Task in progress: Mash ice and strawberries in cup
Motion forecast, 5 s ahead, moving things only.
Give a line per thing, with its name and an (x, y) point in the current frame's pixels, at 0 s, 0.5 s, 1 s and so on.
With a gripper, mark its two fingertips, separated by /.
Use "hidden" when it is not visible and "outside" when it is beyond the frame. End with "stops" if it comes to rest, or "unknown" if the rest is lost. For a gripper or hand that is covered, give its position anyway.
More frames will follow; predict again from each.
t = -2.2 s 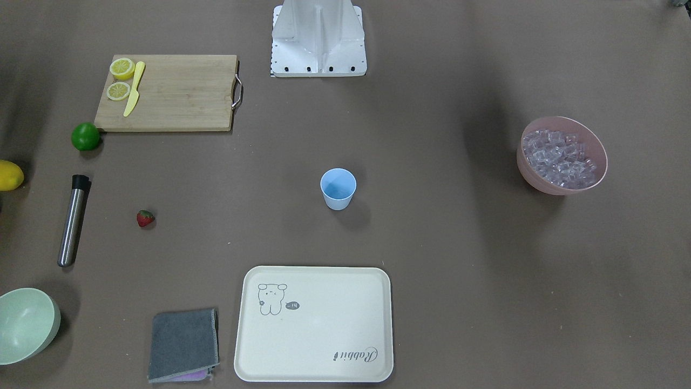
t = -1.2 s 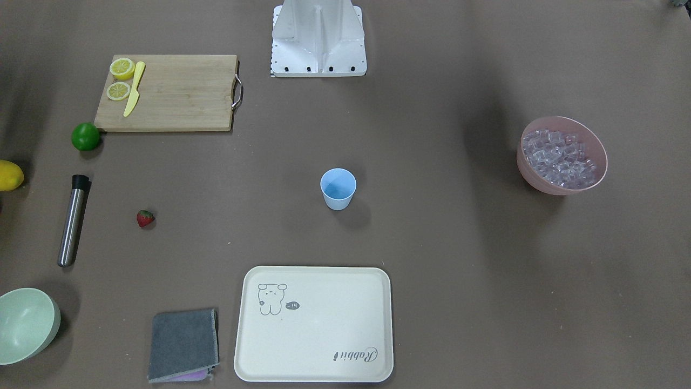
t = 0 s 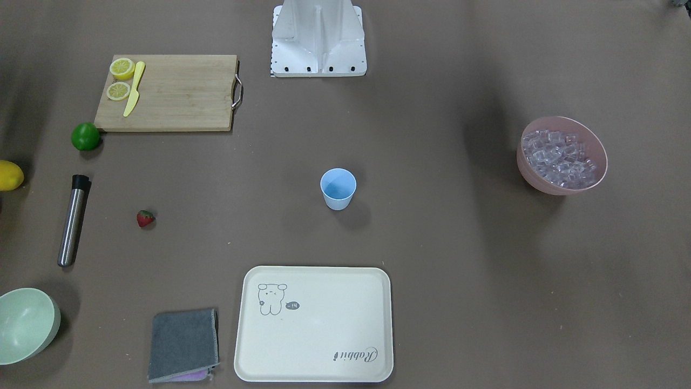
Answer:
robot's left gripper: outside outside outside outside outside outside outside outside outside/(683, 133) (640, 156)/(600, 137) (581, 162)/(546, 140)

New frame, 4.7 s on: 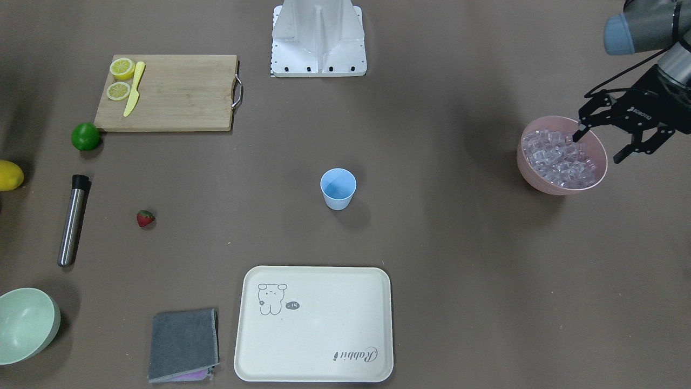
robot's left gripper: (615, 160)/(577, 141) (566, 163)/(533, 140) (566, 165)/(536, 141) (564, 167)/(537, 144) (558, 172)/(535, 152) (557, 172)/(535, 152) (559, 170)/(537, 150) (560, 170)/(537, 150) (557, 170)/(533, 149) (557, 170)/(534, 150) (551, 168)/(536, 154)

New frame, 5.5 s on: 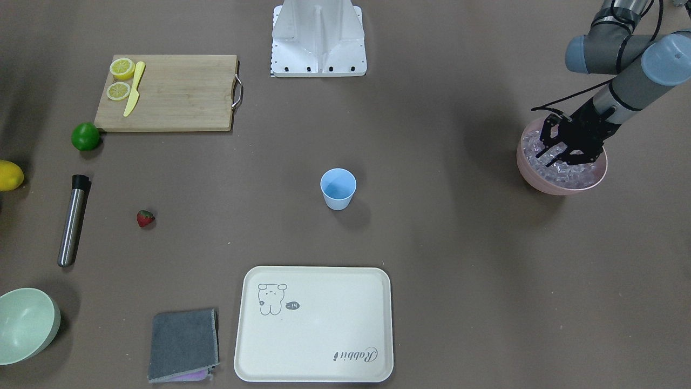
clear ice cube: (544, 160) (526, 168) (508, 176) (453, 181) (363, 184) (329, 182) (333, 179) (336, 180) (338, 189) stops
robot's left gripper: (547, 164)/(539, 157) (563, 159)/(554, 151) (548, 171)/(538, 163) (419, 189)/(408, 182) (331, 185)/(320, 179) (340, 189)/(329, 184) (342, 182)/(332, 176) (348, 183)/(328, 171) (405, 179)/(369, 158) (535, 160)/(495, 142) (612, 153)/(568, 140)

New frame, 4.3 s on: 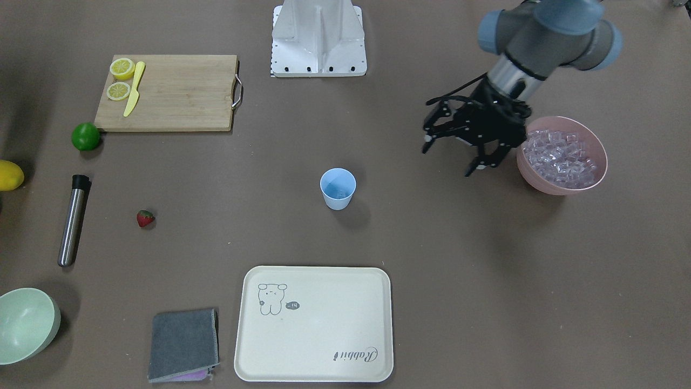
robot's left gripper: (478, 172)/(440, 151) (582, 154)/(540, 138) (640, 152)/(593, 142) (617, 150)/(574, 141) (595, 156)/(556, 146) (585, 157)/(547, 146) (583, 159)/(546, 148) (579, 159)/(545, 149) (573, 160)/(540, 149) stops

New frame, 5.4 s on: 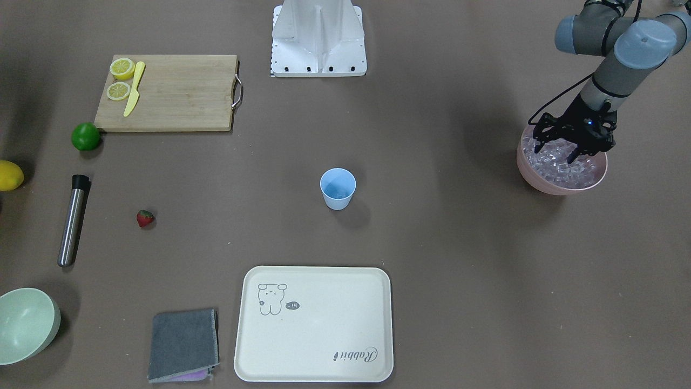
clear ice cube: (554, 155) (554, 155) (561, 155) (569, 155) (577, 156) (572, 169) (485, 172) (383, 171) (341, 171) (338, 181) (336, 190)
robot's left gripper: (569, 161)/(537, 150) (563, 160)/(537, 152) (556, 159)/(540, 154) (554, 155)/(544, 152) (582, 156)/(572, 153) (588, 167)/(577, 164) (477, 174)/(467, 171) (387, 169)/(376, 167) (348, 169)/(337, 167) (346, 175)/(336, 173) (349, 174)/(333, 172)

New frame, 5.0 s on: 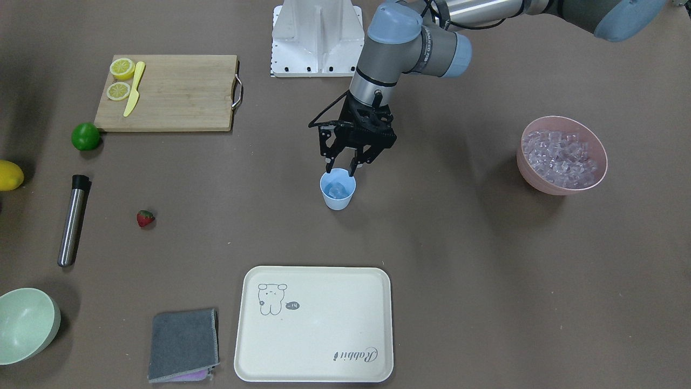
robot's left gripper: (347, 174)/(335, 172) (369, 170)/(330, 164) (473, 157)/(432, 151) (578, 137)/(536, 137) (610, 132)/(571, 135) (589, 134)/(553, 139) (575, 137)/(546, 141) (567, 137)/(543, 141) (567, 138)/(546, 141) (566, 139)/(550, 141) (563, 140)/(552, 141)

